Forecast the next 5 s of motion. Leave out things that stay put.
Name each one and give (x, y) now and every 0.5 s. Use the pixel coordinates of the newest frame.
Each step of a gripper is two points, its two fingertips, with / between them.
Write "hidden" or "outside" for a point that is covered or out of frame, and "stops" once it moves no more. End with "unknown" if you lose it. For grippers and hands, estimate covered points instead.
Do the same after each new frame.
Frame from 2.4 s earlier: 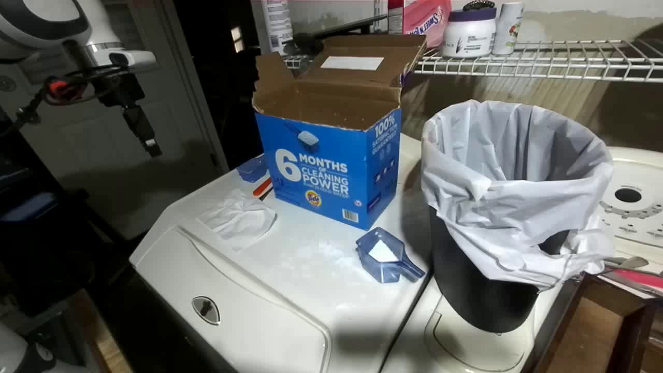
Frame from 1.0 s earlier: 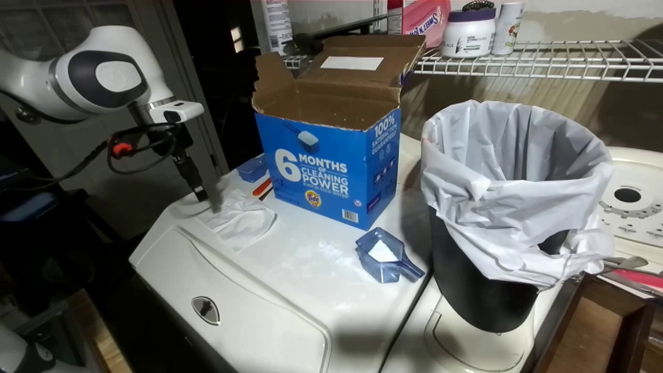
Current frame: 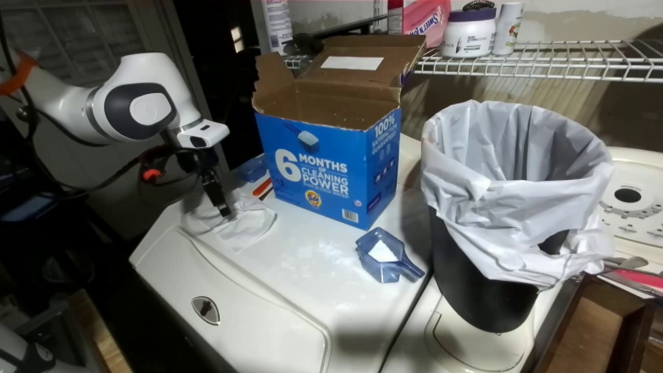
white paper towel: (239, 219) (239, 219) (239, 219) (240, 218) (249, 222) (253, 236) (258, 248) (270, 252) (286, 253) (295, 252) (304, 251)
gripper: (227, 214)/(222, 198) (237, 210)/(231, 193) (239, 212)/(235, 202) (240, 208)/(240, 207) (247, 208)/(247, 208) (252, 214)/(252, 214) (260, 215)/(260, 215) (274, 221)/(274, 220) (290, 221)/(291, 221) (307, 221)/(307, 221) (318, 219)/(321, 214)

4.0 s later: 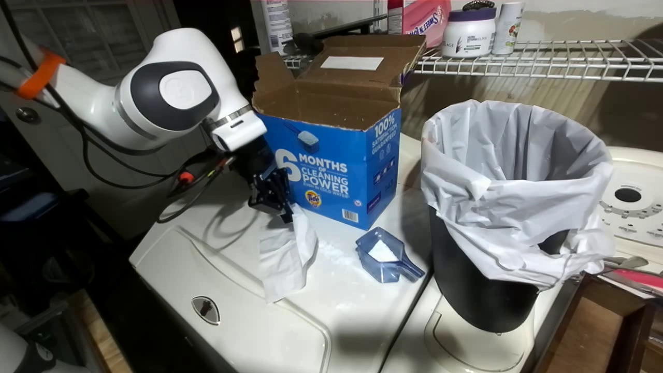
white paper towel: (286, 253) (295, 252) (304, 251) (309, 252) (306, 255) (300, 258) (294, 262) (275, 287) stops
gripper: (290, 221)/(291, 221) (307, 221)/(307, 221) (318, 219)/(321, 214) (310, 217)/(320, 198) (308, 220)/(321, 194) (300, 225)/(311, 197) (291, 232)/(306, 204) (282, 228)/(302, 208) (280, 227)/(298, 208) (271, 242)/(289, 221) (251, 269)/(272, 244)

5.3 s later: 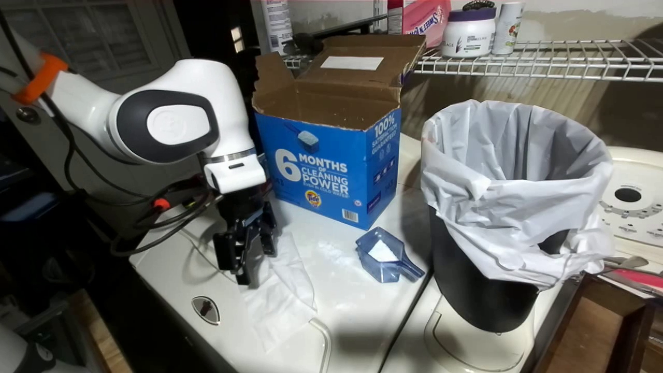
white paper towel: (273, 289) (273, 289) (274, 291) (277, 289) (286, 280) (297, 274) (309, 269) stops
gripper: (247, 283)/(270, 255) (261, 281)/(279, 254) (275, 275)/(281, 262) (290, 255)/(290, 255) (310, 239)/(310, 239) (332, 236)/(332, 236) (342, 225)/(342, 225) (340, 226)/(344, 212) (328, 233)/(336, 203) (309, 244)/(316, 215) (308, 256)/(312, 228)

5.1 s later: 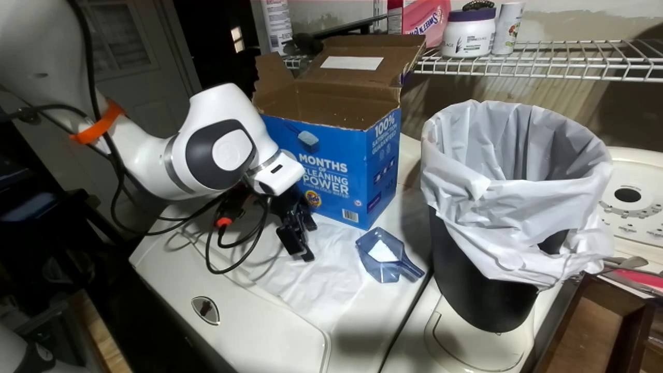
white paper towel: (309, 269) (309, 269) (313, 266) (317, 263) (321, 258) (323, 252) (317, 250) (308, 253) (304, 259) (311, 268) (318, 270)
gripper: (310, 258)/(313, 230) (322, 260)/(324, 234) (331, 262)/(332, 237) (339, 262)/(339, 242) (344, 251)/(344, 245) (342, 248)/(342, 248) (332, 246)/(332, 246) (316, 244)/(316, 244) (316, 246)/(316, 246) (328, 254)/(328, 254) (336, 258)/(336, 258)

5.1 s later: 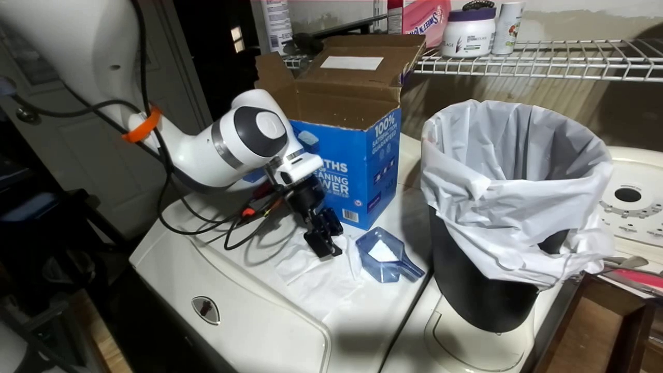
white paper towel: (320, 269) (325, 269) (325, 274) (327, 271) (327, 269) (320, 264) (311, 257) (296, 249) (287, 244) (279, 240) (276, 234)
gripper: (340, 258)/(340, 258) (352, 256)/(352, 254) (353, 261)/(357, 251) (357, 255)/(357, 253) (356, 254)/(356, 253) (344, 251)/(344, 249) (330, 245)/(331, 244) (317, 240)/(318, 238) (307, 236)/(307, 234) (300, 233)/(300, 232) (295, 231)/(295, 229)

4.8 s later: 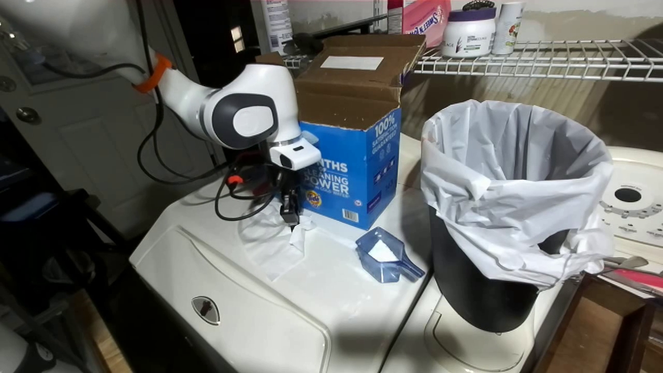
white paper towel: (276, 239) (276, 225) (280, 207) (282, 190) (283, 184) (284, 190) (284, 202) (283, 217) (279, 237) (311, 223) (292, 246)
gripper: (297, 232)/(297, 231) (292, 221)/(293, 220) (294, 194)/(294, 193) (300, 171)/(301, 170) (299, 167)/(299, 166) (296, 172)/(299, 167) (285, 184)/(292, 171) (277, 202)/(286, 185) (284, 220)/(291, 202) (310, 204)/(315, 186) (291, 230)/(298, 209)

